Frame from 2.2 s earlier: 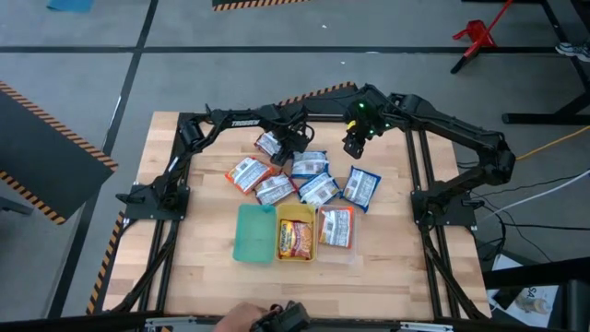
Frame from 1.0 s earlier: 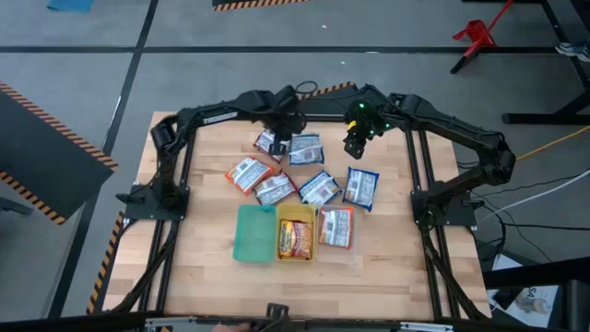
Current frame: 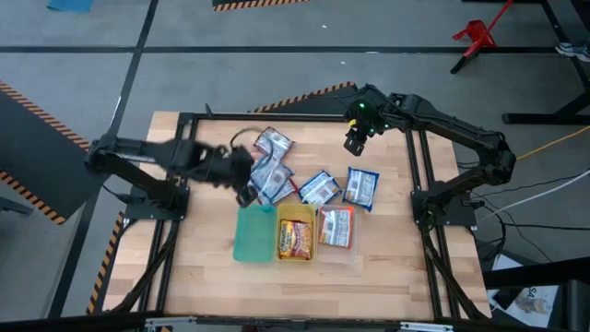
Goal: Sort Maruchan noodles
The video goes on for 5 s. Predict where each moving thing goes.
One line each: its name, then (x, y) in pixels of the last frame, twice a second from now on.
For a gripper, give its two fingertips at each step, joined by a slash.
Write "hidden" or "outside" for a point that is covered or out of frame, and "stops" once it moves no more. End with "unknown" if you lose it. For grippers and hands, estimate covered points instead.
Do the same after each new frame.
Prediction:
blue noodle packet: (270, 177) (259, 203) (254, 215) (255, 220) (255, 226) (256, 232) stops
robot's left gripper: (251, 177)/(251, 177) (245, 215)/(245, 215) (239, 224)/(239, 224) (244, 236)/(244, 236) (245, 239)/(245, 239) (244, 237)/(246, 239) (234, 202)/(237, 206) (230, 166)/(235, 176) (231, 149)/(234, 159) (231, 165)/(235, 177) (231, 165)/(234, 176)

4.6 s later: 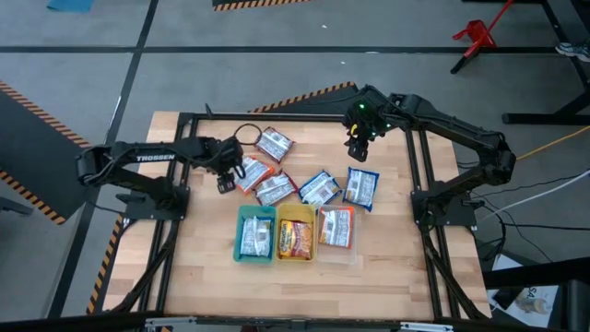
orange noodle packet: (250, 173) (250, 173) (250, 173) (251, 174) (253, 172) (254, 171) (260, 148) (270, 151) (279, 153) stops
robot's left gripper: (229, 165)/(232, 177) (229, 166)/(232, 177) (232, 168)/(235, 179) (235, 173)/(237, 184) (236, 175)/(237, 178) (237, 172)/(237, 172) (243, 155)/(243, 155) (269, 163)/(269, 163) stops
robot's right gripper: (345, 144)/(348, 136) (345, 144)/(348, 135) (345, 144)/(348, 135) (344, 143)/(347, 135) (344, 143)/(347, 134) (345, 141)/(348, 132) (348, 134)/(352, 126) (365, 114)/(372, 107) (357, 172)/(360, 167) (348, 175)/(348, 175) (335, 197)/(335, 197)

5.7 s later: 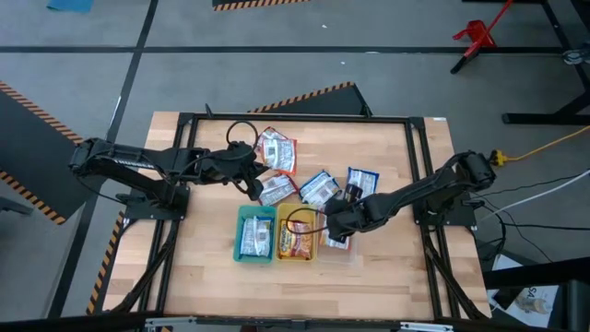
orange noodle packet: (279, 156) (289, 168) (299, 180) (326, 208) (336, 225) (336, 231) stops
robot's left gripper: (269, 167)/(269, 167) (270, 168)/(270, 168) (288, 190)/(288, 190) (315, 219)/(315, 219) (331, 244)/(331, 244) (326, 241)/(326, 241) (330, 244)/(330, 244) (332, 245)/(332, 245) (332, 244)/(333, 251) (327, 237)/(329, 245) (315, 238)/(317, 246)
robot's right gripper: (333, 210)/(333, 210) (333, 205)/(333, 205) (363, 161)/(363, 161) (372, 154)/(372, 154) (372, 155)/(372, 155) (372, 156)/(372, 156) (372, 157)/(372, 157) (372, 159)/(372, 159) (370, 164)/(370, 164) (359, 182)/(359, 182) (341, 200)/(341, 200)

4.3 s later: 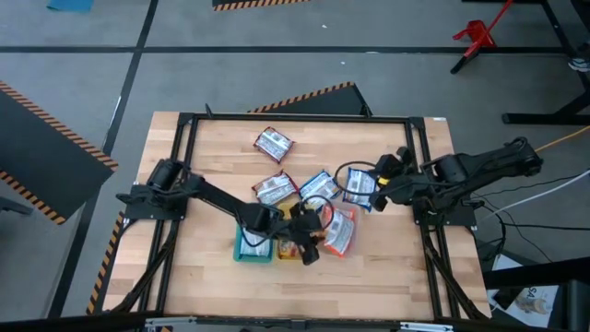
robot's left gripper: (323, 231)/(326, 239) (327, 240)/(328, 247) (290, 211)/(293, 219) (281, 192)/(283, 201) (279, 191)/(281, 200) (276, 159)/(279, 167) (256, 130)/(260, 141) (257, 139)/(260, 151) (258, 139)/(261, 150) (261, 142)/(263, 152) (262, 143)/(262, 144)
robot's right gripper: (367, 174)/(367, 174) (350, 190)/(350, 190) (331, 217)/(331, 217) (330, 220)/(330, 220) (325, 212)/(325, 212) (335, 201)/(336, 199) (343, 200)/(348, 188) (345, 190)/(351, 177) stops

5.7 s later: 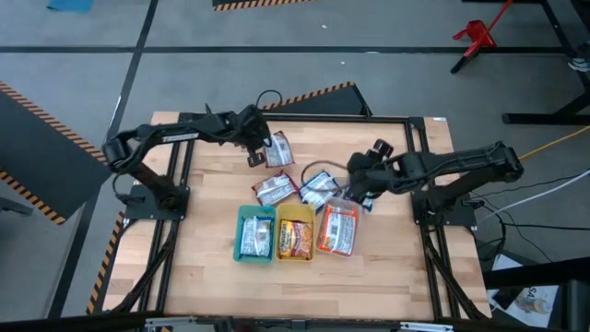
dark red noodle packet: (277, 149) (288, 181) (295, 215) (296, 232) (295, 236) (296, 239) stops
robot's left gripper: (263, 143)/(263, 144) (275, 163)/(275, 163) (288, 201)/(288, 201) (288, 218)/(288, 218) (287, 221)/(287, 221) (288, 223)/(288, 225) (282, 222)/(281, 230) (278, 199)/(277, 209) (262, 169)/(262, 177) (252, 175)/(251, 188) (257, 178)/(256, 192)
robot's right gripper: (350, 170)/(357, 158) (367, 137)/(377, 126) (365, 129)/(374, 118) (363, 147)/(370, 137) (361, 148)/(368, 138) (361, 148)/(368, 138) (360, 150)/(368, 140) (360, 150)/(368, 140) (356, 152)/(363, 142) stops

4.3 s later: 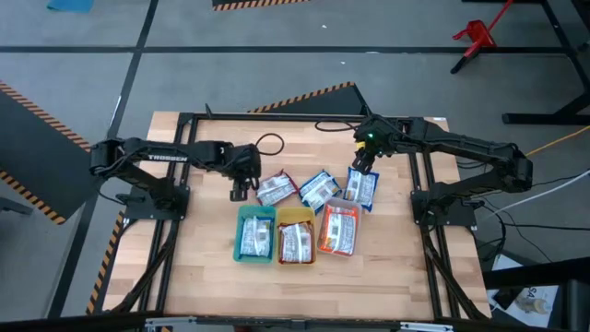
red noodle packet: (275, 188) (275, 188) (275, 188) (275, 188) (274, 187) (272, 183) (272, 176) (281, 183) (285, 201) (289, 213) (295, 222)
robot's left gripper: (252, 174)/(251, 185) (255, 177)/(254, 190) (259, 180)/(258, 194) (260, 180)/(259, 188) (261, 183)/(261, 183) (261, 175)/(261, 175) (262, 169)/(262, 169) (272, 176)/(272, 176) (276, 196)/(276, 196) (282, 212)/(282, 212) (292, 220)/(292, 220)

